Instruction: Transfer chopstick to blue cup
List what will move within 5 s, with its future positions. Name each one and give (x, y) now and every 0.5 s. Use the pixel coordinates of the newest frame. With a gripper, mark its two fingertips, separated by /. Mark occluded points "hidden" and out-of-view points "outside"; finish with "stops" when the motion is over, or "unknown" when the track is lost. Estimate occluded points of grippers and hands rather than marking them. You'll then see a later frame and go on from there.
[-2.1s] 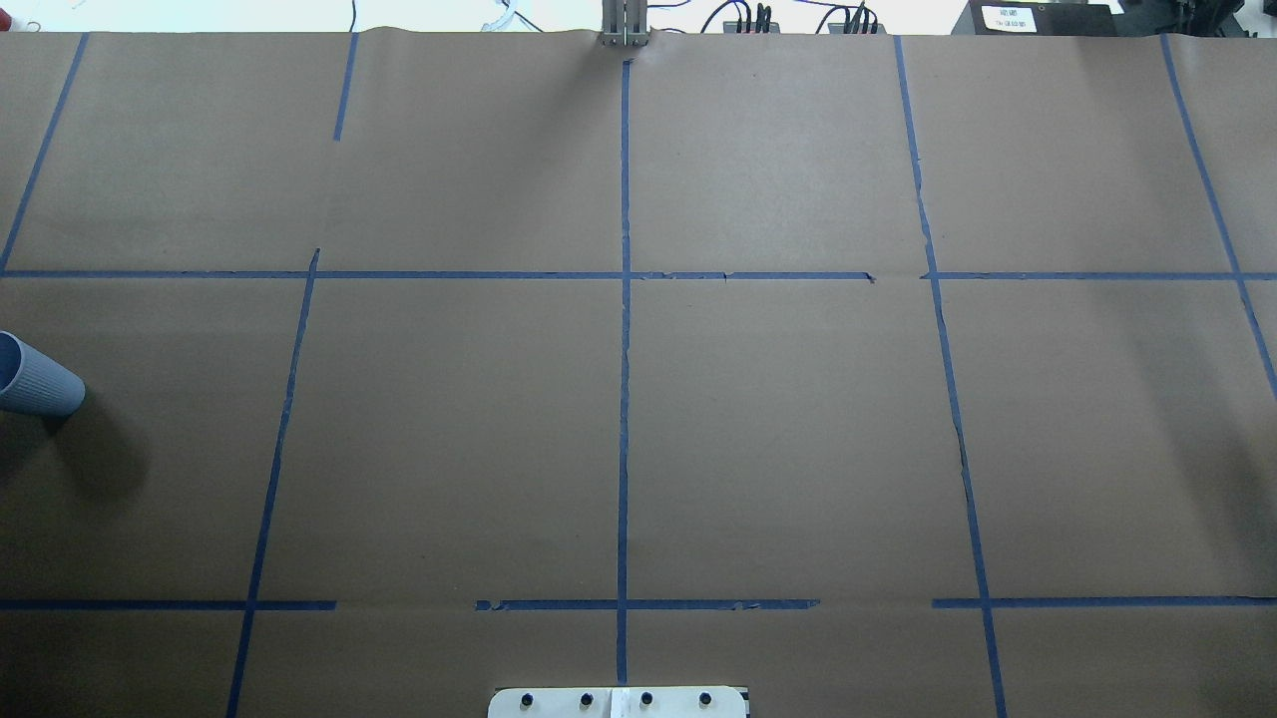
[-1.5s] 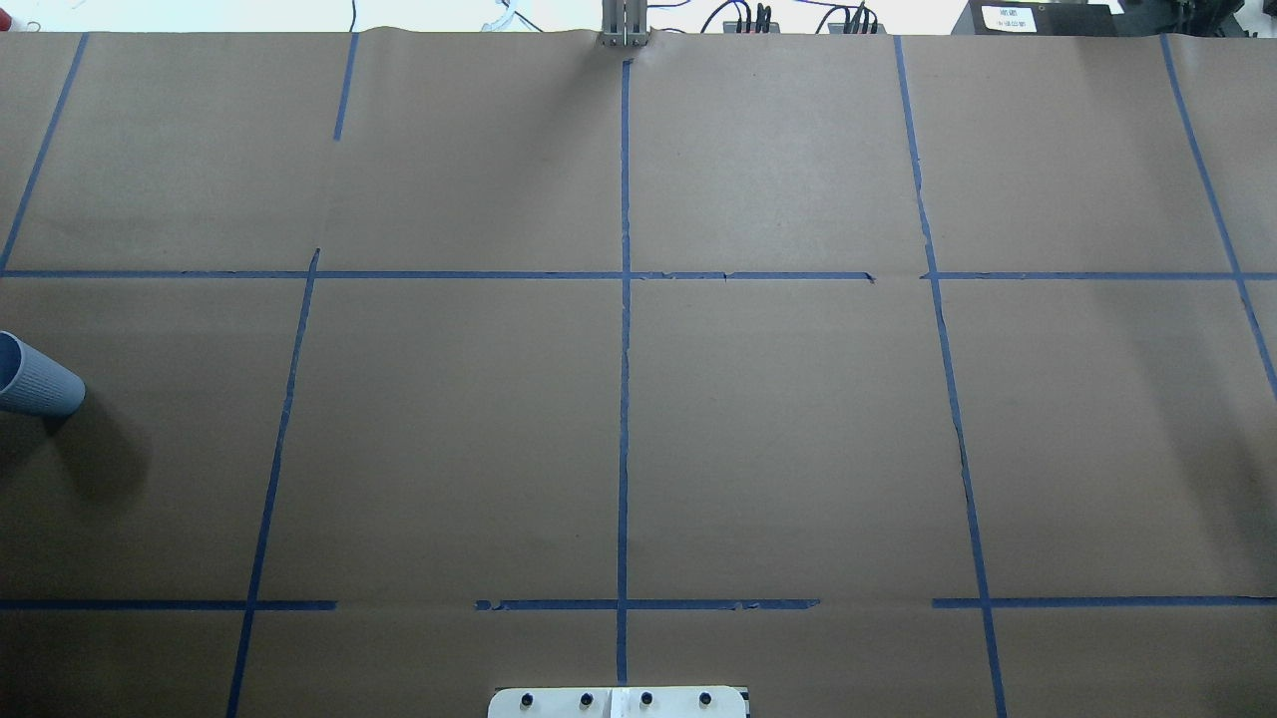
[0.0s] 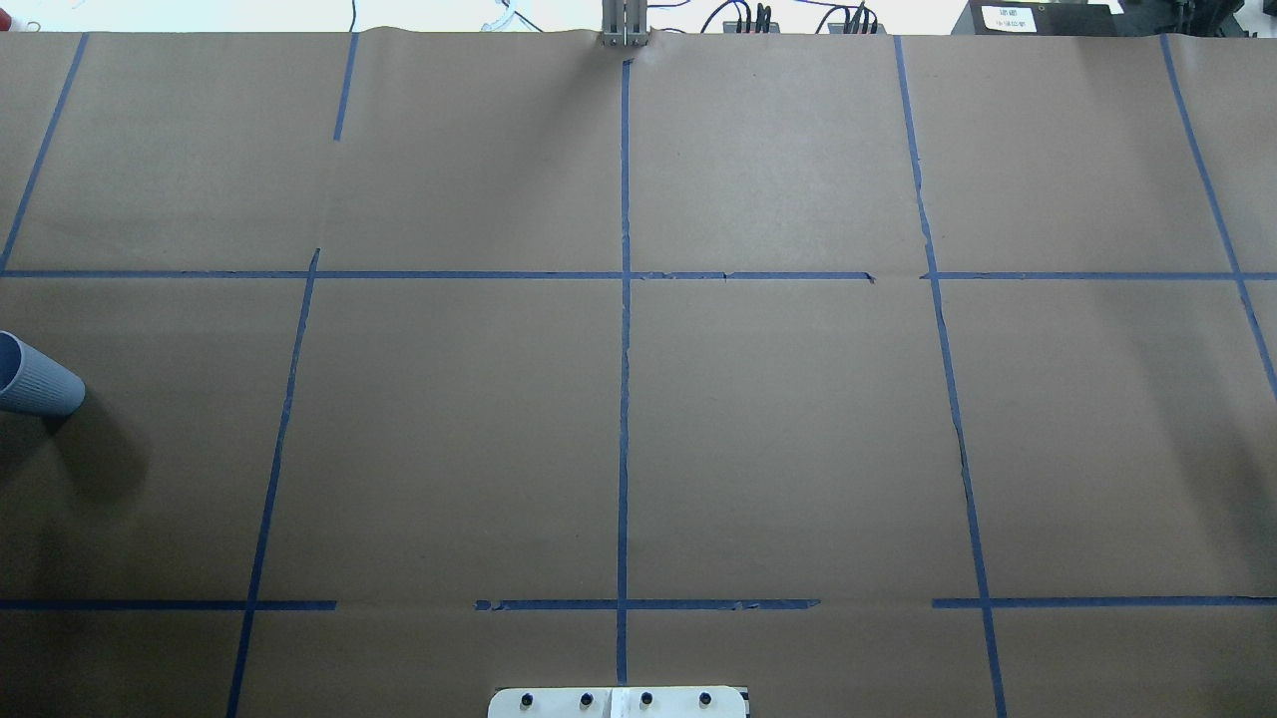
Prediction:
blue cup: (30, 377) (30, 377) (30, 377) (101, 351) (245, 300) (511, 341) (611, 364) (625, 378) stops
robot's left gripper: outside outside outside/(5, 361) (0, 353)/(10, 352) (175, 294)/(179, 293) (477, 343)/(481, 341) (582, 367)/(586, 366) (589, 380)/(593, 380) (580, 388)/(606, 387) (548, 361)/(628, 355) (456, 333)/(545, 324)

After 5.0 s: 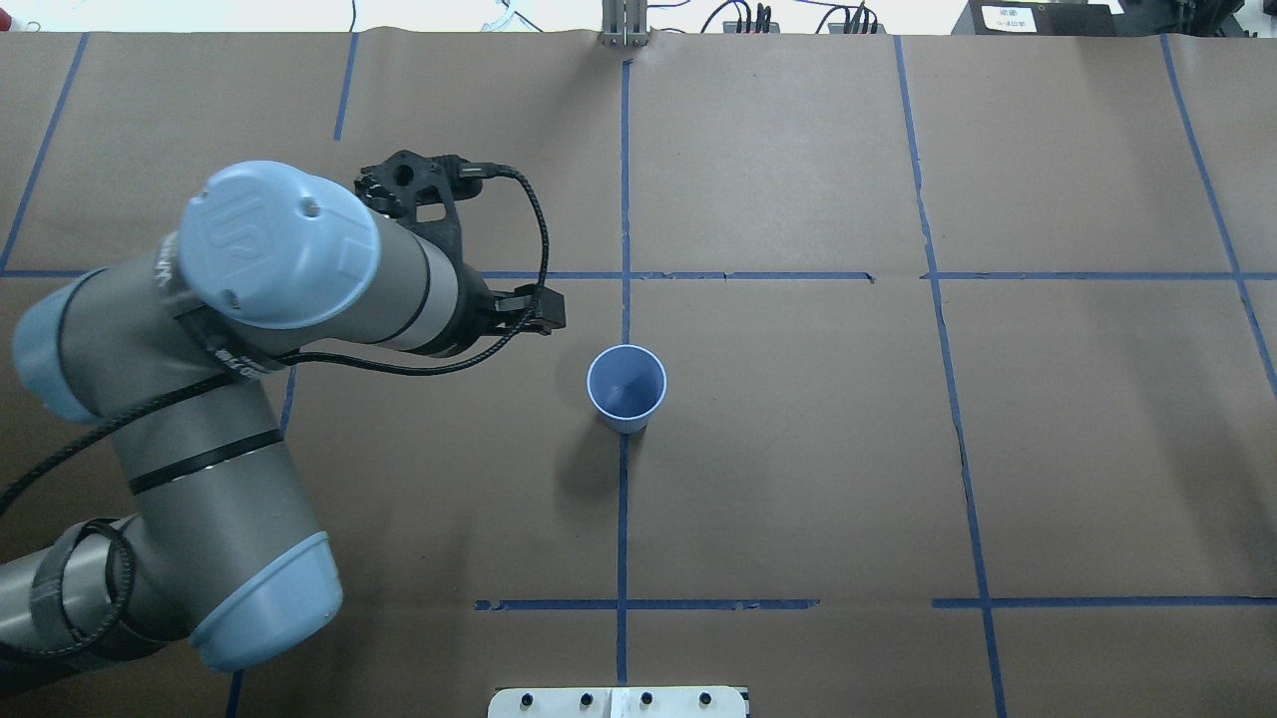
robot's left gripper: (455, 333)/(544, 323) (435, 330)/(524, 320) (434, 330)/(523, 319) (433, 330)/(523, 319) (432, 330)/(521, 319) (425, 333)/(514, 322) stops
robot's right gripper: outside outside outside outside outside outside outside outside outside outside (1226, 209)/(1229, 212)

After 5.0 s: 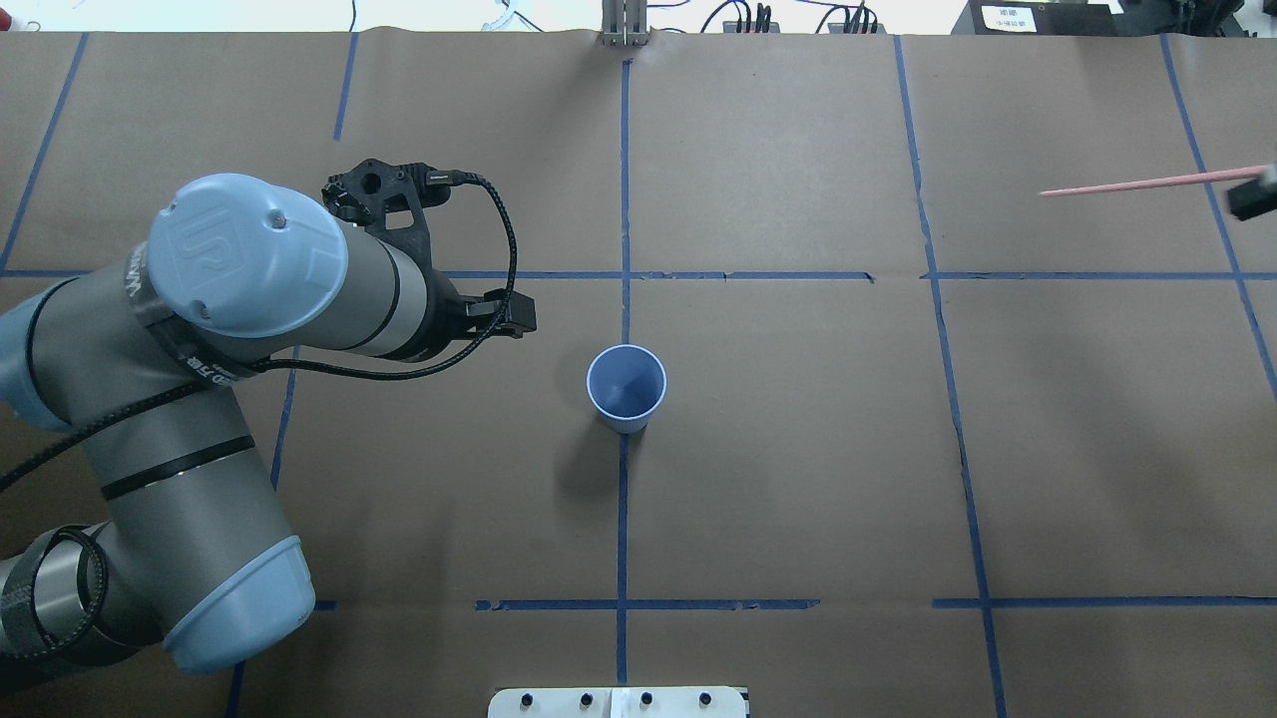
pink chopstick: (1165, 182) (902, 258) (737, 323) (668, 344) (660, 368) (666, 380) stops
robot's left gripper: (427, 338)/(514, 327) (427, 342)/(514, 332) (428, 343)/(514, 333) (428, 343)/(514, 333) (428, 343)/(514, 333) (403, 344)/(489, 336) (291, 342)/(379, 347) (91, 306)/(179, 328) outside outside outside
robot's right gripper: (1223, 209)/(1226, 211) (946, 265)/(951, 268) (768, 323)/(773, 326) (680, 340)/(685, 343) (645, 355)/(654, 360) (687, 261)/(755, 306) (941, 191)/(1016, 239) (1156, 215)/(1233, 223) outside outside outside

